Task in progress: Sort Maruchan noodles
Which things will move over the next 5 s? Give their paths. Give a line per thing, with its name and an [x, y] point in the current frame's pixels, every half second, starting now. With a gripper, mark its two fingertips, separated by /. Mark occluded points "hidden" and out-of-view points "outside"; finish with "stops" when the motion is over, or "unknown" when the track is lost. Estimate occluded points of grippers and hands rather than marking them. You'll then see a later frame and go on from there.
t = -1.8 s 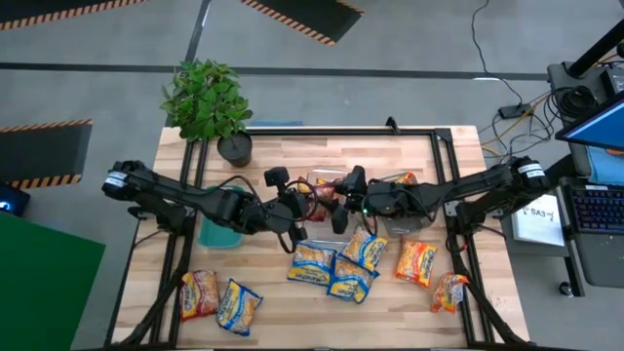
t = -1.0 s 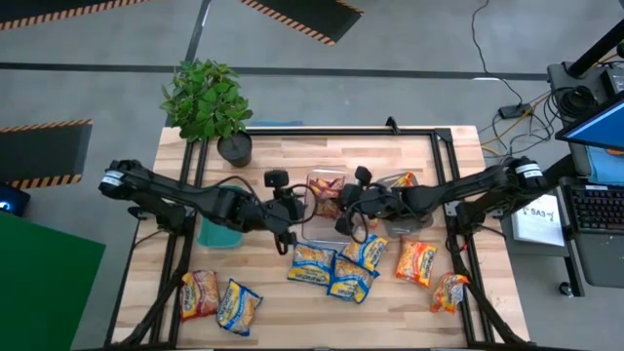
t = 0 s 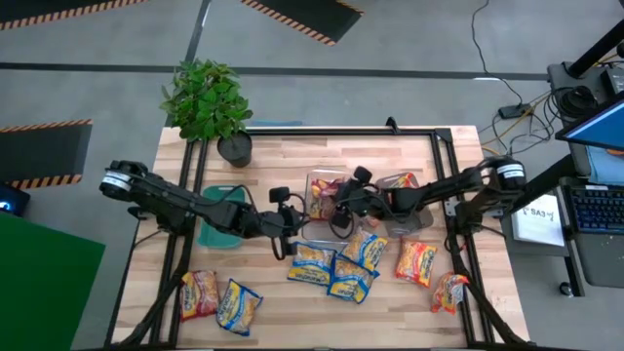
red noodle packet: [335, 205] [342, 202] [336, 209] [329, 217] stops
robot's left gripper: [309, 215]/[309, 219] [304, 213]/[304, 216] [300, 212]/[300, 215] [298, 210]/[299, 213] [284, 198]/[284, 202] [276, 195]/[277, 199] stops
robot's right gripper: [328, 192]/[332, 183] [334, 183]/[337, 178] [330, 192]/[331, 189] [328, 208]/[329, 208] [323, 209]/[323, 209] [333, 206]/[333, 206] [332, 203]/[332, 203] [322, 223]/[322, 223] [323, 223]/[323, 223] [334, 210]/[334, 210] [332, 209]/[332, 209]

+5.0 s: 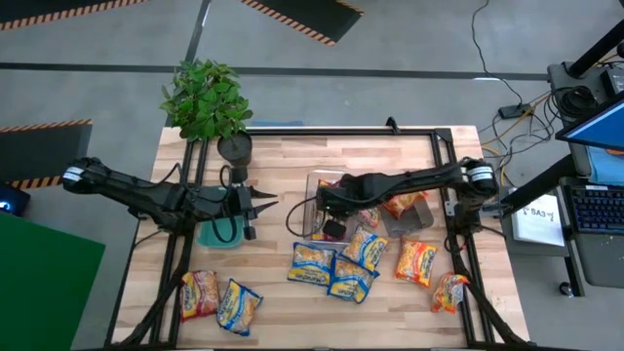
robot's left gripper: [277, 196]/[278, 200] [278, 196]/[279, 199] [278, 199]/[278, 202] [278, 199]/[278, 202] [278, 198]/[279, 202] [283, 198]/[284, 202] [290, 213]/[291, 217] [299, 221]/[299, 225] stops
robot's right gripper: [332, 209]/[332, 209] [348, 243]/[350, 240] [360, 268]/[366, 253] [355, 262]/[362, 245] [355, 254]/[359, 246] [363, 250]/[363, 250] [373, 217]/[373, 217] [366, 227]/[366, 227] [359, 237]/[360, 230] [367, 273]/[368, 252] [370, 279]/[372, 260]

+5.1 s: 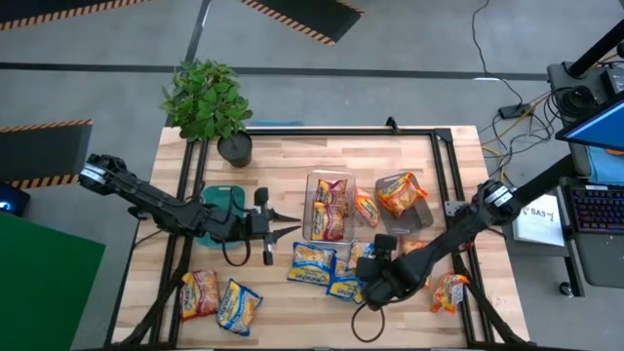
robot's left gripper: [301, 221]/[301, 224] [301, 220]/[301, 224] [296, 210]/[297, 214] [274, 192]/[275, 196] [295, 218]/[295, 222] [334, 237]/[334, 241] [339, 241]/[339, 245] [329, 242]/[329, 246] [313, 235]/[313, 239] [309, 233]/[309, 237] [296, 225]/[296, 230]
robot's right gripper: [368, 276]/[371, 257] [362, 266]/[363, 258] [370, 259]/[370, 259] [371, 244]/[371, 244] [376, 243]/[376, 243] [375, 250]/[375, 250] [371, 276]/[371, 260] [375, 284]/[376, 260] [366, 271]/[367, 251] [366, 260]/[366, 259] [378, 252]/[379, 251]

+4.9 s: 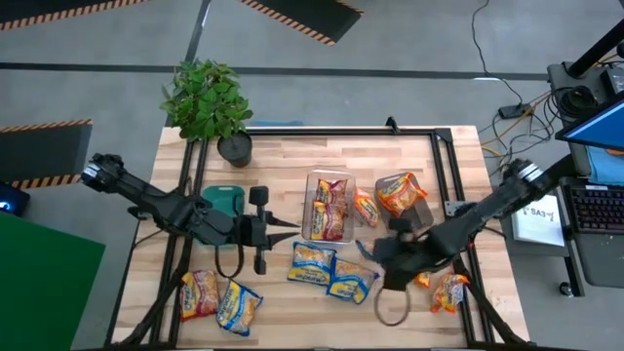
blue noodle packet: [376, 253] [338, 229] [299, 208] [256, 202] [233, 207] [220, 223] stops
robot's left gripper: [299, 227]/[299, 231] [272, 212]/[273, 216] [240, 192]/[240, 196] [225, 187]/[225, 191] [222, 187]/[222, 191] [223, 187]/[222, 191] [225, 189]/[225, 193] [234, 187]/[234, 190] [235, 201]/[236, 203] [220, 221]/[221, 223] [230, 244]/[231, 246]
robot's right gripper: [378, 254]/[378, 253] [351, 238]/[351, 237] [297, 201]/[297, 200] [255, 195]/[255, 194] [233, 203]/[234, 201] [225, 221]/[228, 209] [245, 227]/[245, 218] [282, 228]/[282, 226] [314, 222]/[314, 220] [323, 221]/[324, 220] [329, 222]/[330, 220]

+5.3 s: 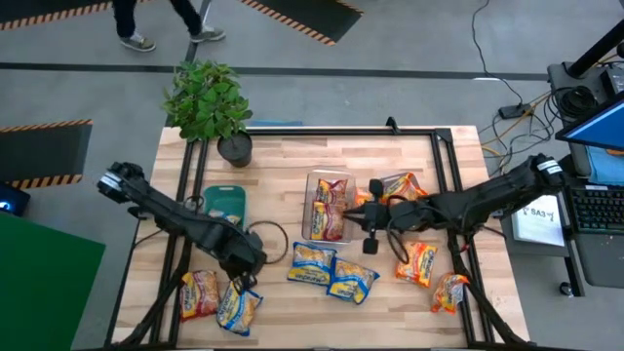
blue noodle packet: [238, 307] [238, 307] [238, 307] [238, 309] [236, 311] [237, 288] [241, 251] [243, 218] [234, 209] [227, 202] [225, 200]
robot's left gripper: [239, 269]/[240, 272] [238, 291]/[246, 306] [243, 292]/[254, 308] [246, 289]/[258, 303] [247, 296]/[256, 306] [252, 299]/[253, 300] [264, 252]/[264, 252] [252, 201]/[252, 201] [247, 191]/[247, 192] [240, 181]/[241, 182] [222, 179]/[222, 179]
robot's right gripper: [341, 215]/[341, 214] [351, 223]/[351, 222] [350, 222]/[350, 220] [348, 221]/[348, 219] [348, 221]/[348, 219] [348, 221]/[348, 219] [349, 221]/[349, 220] [350, 222]/[350, 221] stops

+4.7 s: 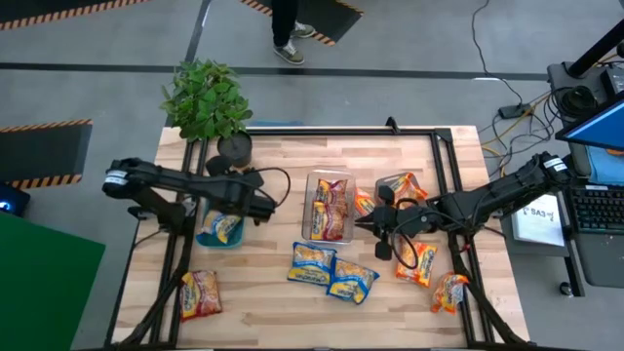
robot's left gripper: [235, 177]/[236, 177] [219, 179]/[220, 180] [225, 184]/[228, 188] [236, 179]/[243, 189] [293, 225]/[293, 237] [295, 248]/[295, 250] [290, 235]/[290, 236] [294, 222]/[294, 222] [291, 201]/[291, 201] stops
robot's right gripper: [355, 224]/[355, 223] [355, 224]/[355, 223] [353, 224]/[354, 222] [353, 224]/[354, 222] [353, 223]/[353, 222] [348, 235]/[347, 233] [356, 227]/[356, 226] [368, 218]/[370, 216] [363, 217]/[368, 205] [355, 212]/[360, 201] [358, 205]/[358, 205]

